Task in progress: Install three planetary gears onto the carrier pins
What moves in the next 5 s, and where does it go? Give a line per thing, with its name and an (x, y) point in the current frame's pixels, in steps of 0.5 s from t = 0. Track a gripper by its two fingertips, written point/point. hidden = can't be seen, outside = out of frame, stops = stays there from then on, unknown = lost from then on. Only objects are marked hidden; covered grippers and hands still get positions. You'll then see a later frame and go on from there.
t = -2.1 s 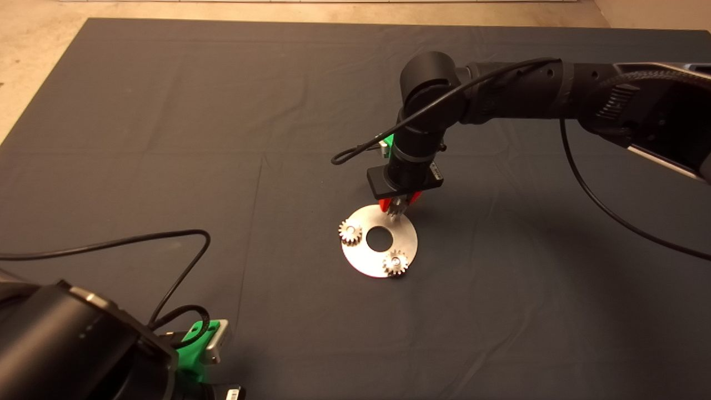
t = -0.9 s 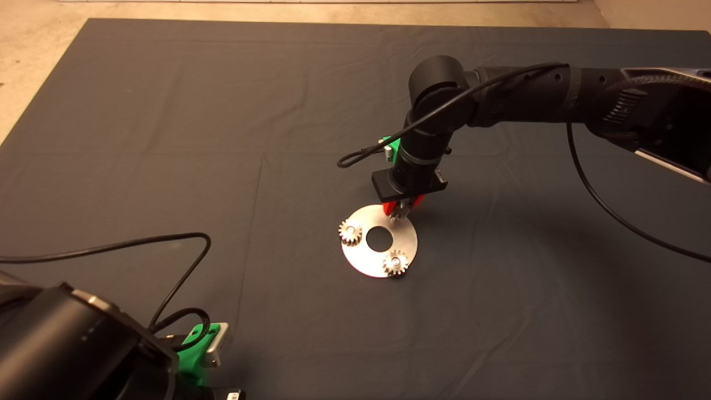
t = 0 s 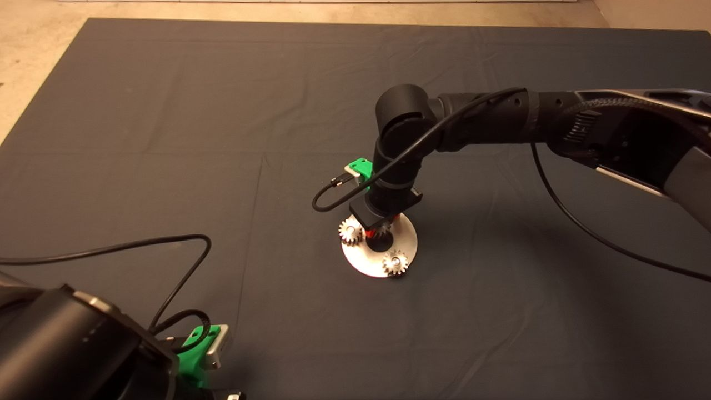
small silver gear: (380, 231) (383, 207) (382, 200) (395, 195) (399, 199) (399, 204) (399, 206) stops
robot's right gripper: (370, 235)/(385, 227) (371, 210)/(387, 202) (372, 202)/(388, 193) (386, 194)/(403, 188) (389, 201)/(406, 196) (388, 205)/(405, 200) (387, 208)/(404, 203) stops

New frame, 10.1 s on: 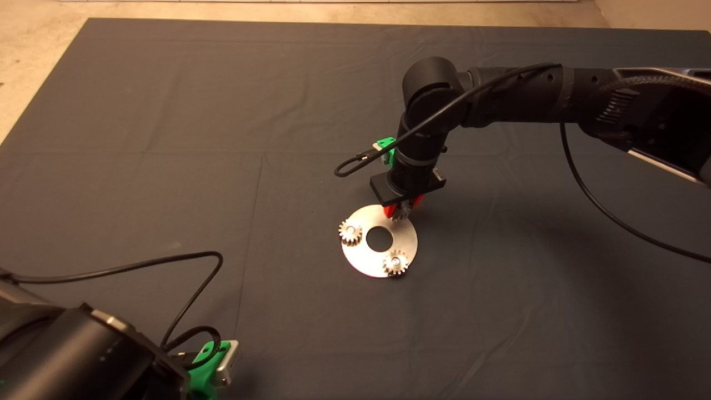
small silver gear: (402, 211) (403, 210) (400, 212) (392, 218) (387, 221) (392, 214) (397, 209) (401, 207) stops
robot's right gripper: (389, 214)/(406, 209) (389, 214)/(406, 209) (396, 211)/(413, 206) (395, 213)/(412, 208) (376, 224)/(393, 217) (381, 218)/(398, 212) (385, 213)/(402, 207) (388, 209)/(405, 203) stops

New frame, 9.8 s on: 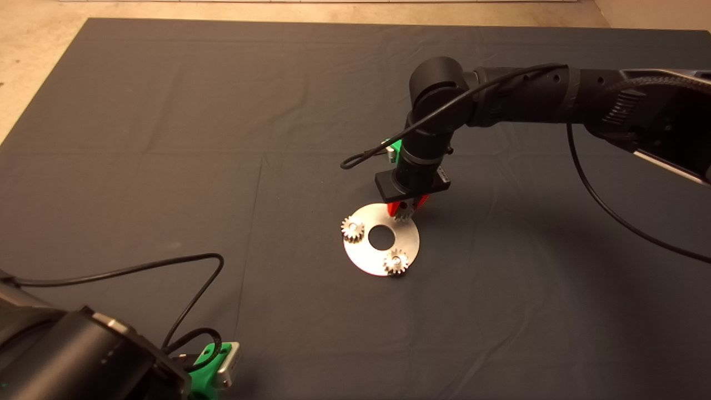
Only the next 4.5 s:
robot's left gripper: outside outside outside outside outside outside outside (205, 376)/(277, 379) (193, 375)/(268, 378) (192, 374)/(268, 376)
robot's right gripper: (393, 212)/(410, 208) (393, 212)/(411, 208) (392, 214)/(411, 210) (392, 216)/(411, 211) (391, 218)/(412, 212) (411, 205)/(438, 198) (462, 273)/(500, 262) (509, 307)/(556, 294) (522, 315)/(575, 302) (523, 316)/(582, 303)

